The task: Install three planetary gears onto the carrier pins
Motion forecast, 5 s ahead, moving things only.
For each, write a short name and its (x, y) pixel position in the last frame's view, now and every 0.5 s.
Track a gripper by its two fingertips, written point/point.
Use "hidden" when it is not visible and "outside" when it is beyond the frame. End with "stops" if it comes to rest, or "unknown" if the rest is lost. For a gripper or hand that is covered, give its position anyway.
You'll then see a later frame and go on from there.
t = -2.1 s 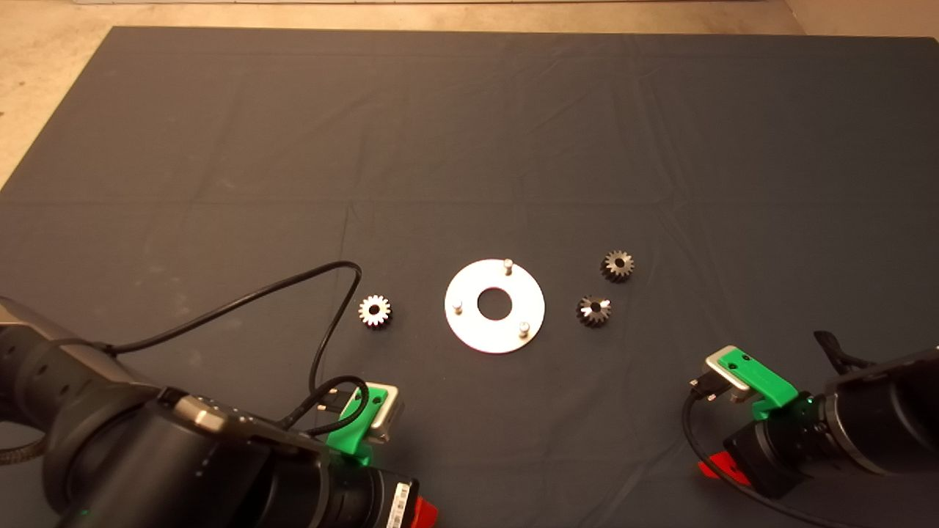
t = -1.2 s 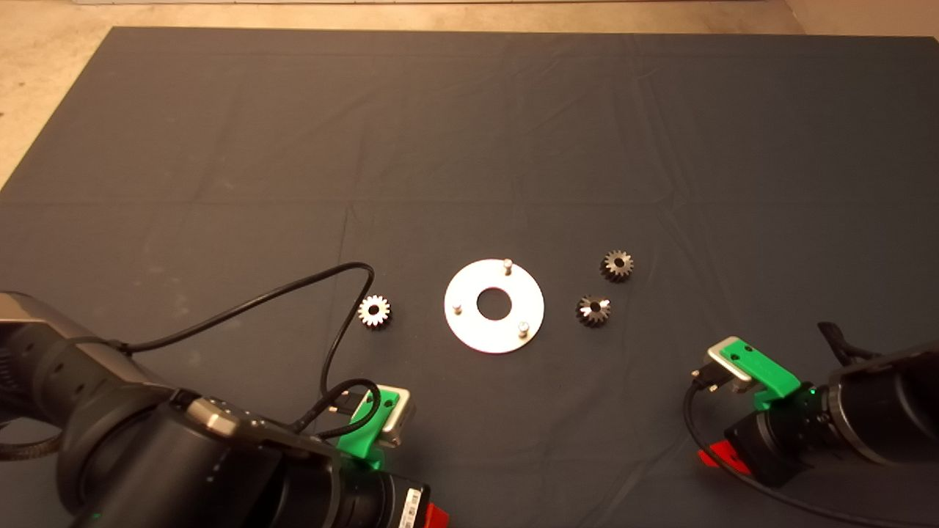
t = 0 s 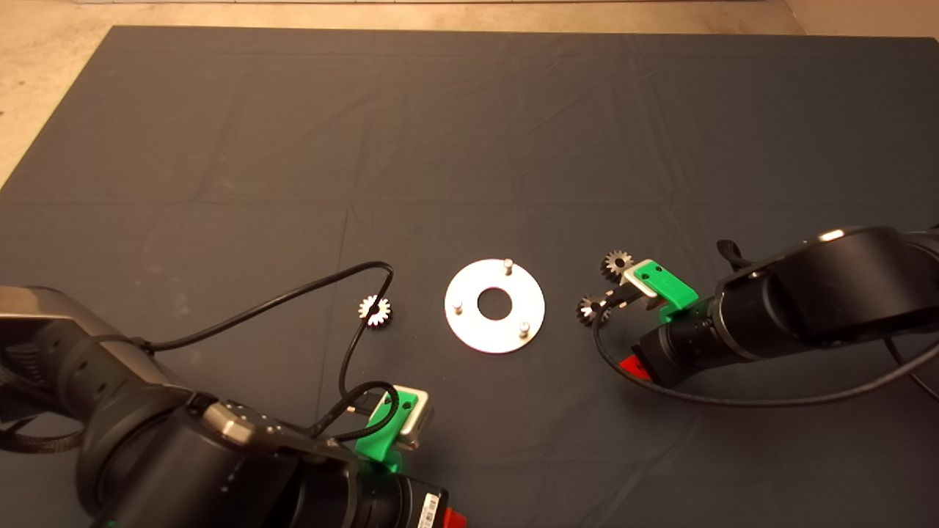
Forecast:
robot's right gripper: (623, 369)/(658, 348) (617, 350)/(652, 331) (613, 341)/(647, 322) (591, 334)/(624, 315) (588, 329)/(621, 309) (589, 325)/(622, 306) (590, 323)/(623, 304) stops

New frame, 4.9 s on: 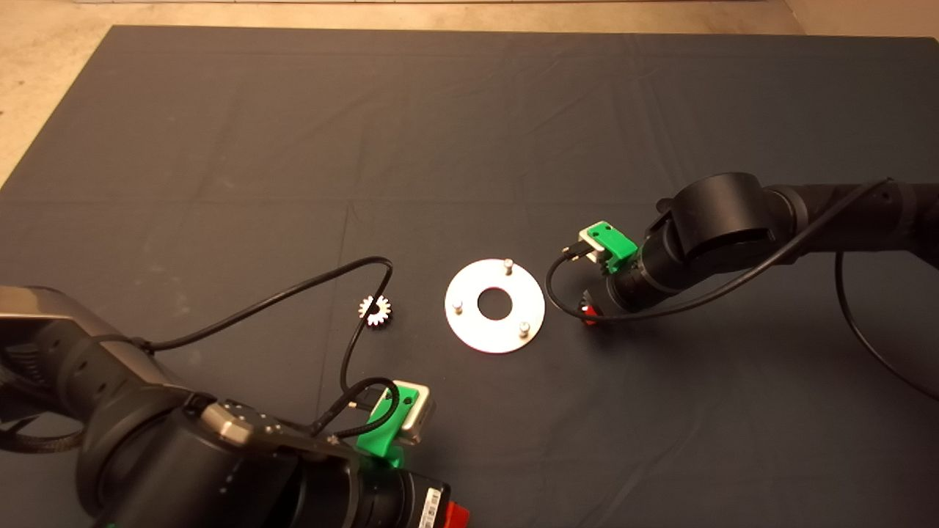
robot's right gripper: (591, 316)/(620, 301) (586, 314)/(616, 299) (582, 315)/(610, 301) (581, 312)/(603, 301) (582, 312)/(602, 302) (579, 322)/(598, 312) (578, 327)/(596, 316) (573, 301)/(592, 288) (518, 334)/(536, 316) (512, 331)/(530, 314) (513, 327)/(531, 311)

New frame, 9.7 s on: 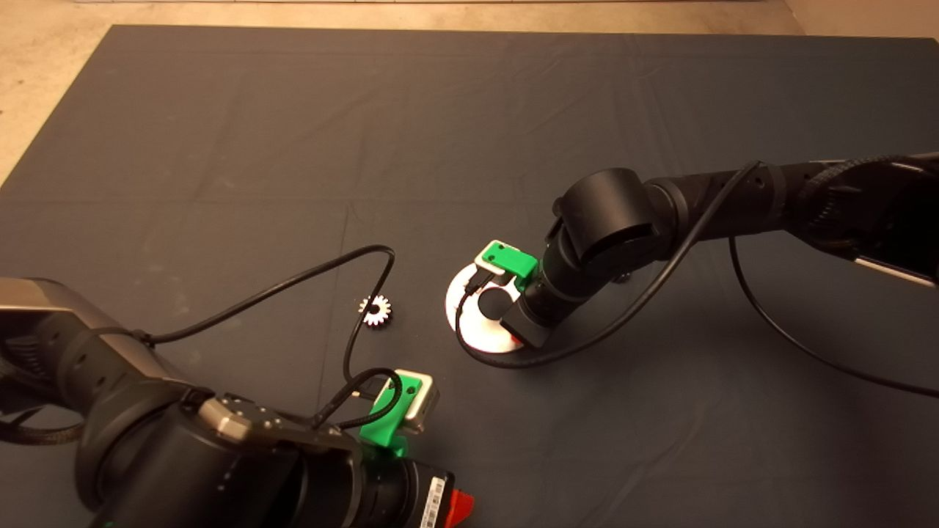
robot's right gripper: (517, 332)/(531, 315) (516, 334)/(532, 314) (513, 336)/(535, 309) (510, 339)/(537, 307) (512, 339)/(539, 306) (522, 330)/(550, 296) (613, 298)/(646, 273) (627, 279)/(663, 258) (634, 269)/(671, 252) (609, 277)/(644, 260) (607, 272)/(642, 256)

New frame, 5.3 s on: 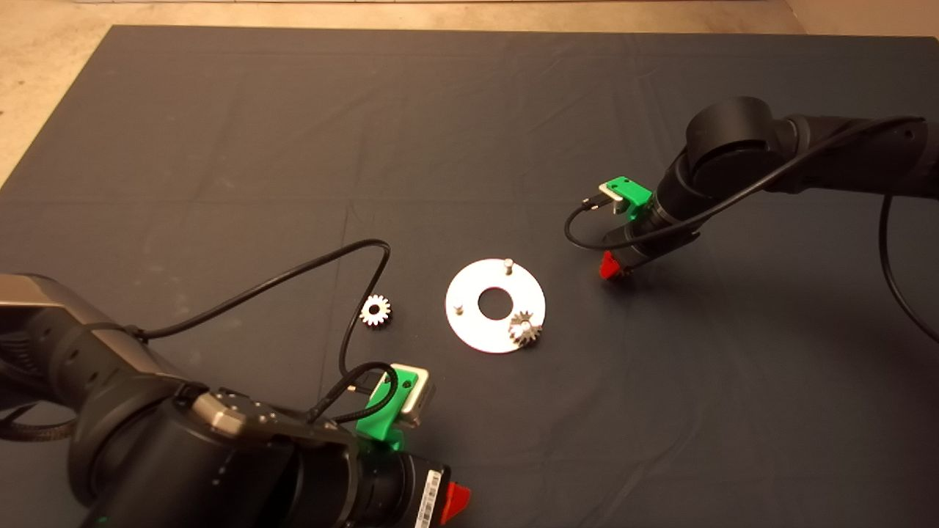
small metal gear: (618, 265) (618, 265) (618, 265) (618, 265) (617, 265) (616, 265) (616, 265) (616, 265) (608, 258) (571, 258) (529, 261)
robot's right gripper: (608, 274)/(644, 259) (609, 279)/(645, 265) (606, 279)/(640, 265) (610, 277)/(636, 267) (610, 276)/(632, 267) (611, 274)/(631, 266) (612, 274)/(631, 267) (613, 274)/(630, 267) (605, 278)/(621, 270) (576, 261)/(592, 250) (538, 268)/(553, 255)

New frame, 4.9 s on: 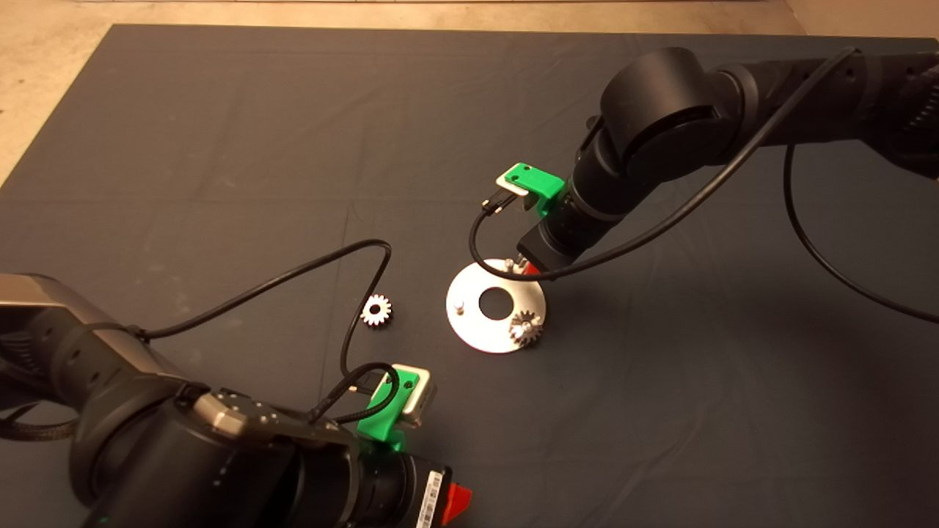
small metal gear: (531, 263) (523, 256) (515, 249) (514, 258) (515, 270) (516, 272) (516, 268) (516, 265) (513, 263) stops
robot's right gripper: (536, 270)/(551, 256) (526, 256)/(542, 244) (514, 252)/(530, 240) (513, 265)/(529, 253) (512, 282)/(527, 270) (515, 275)/(530, 264) (516, 269)/(531, 258) (515, 268)/(531, 257) (509, 266)/(525, 256) stops

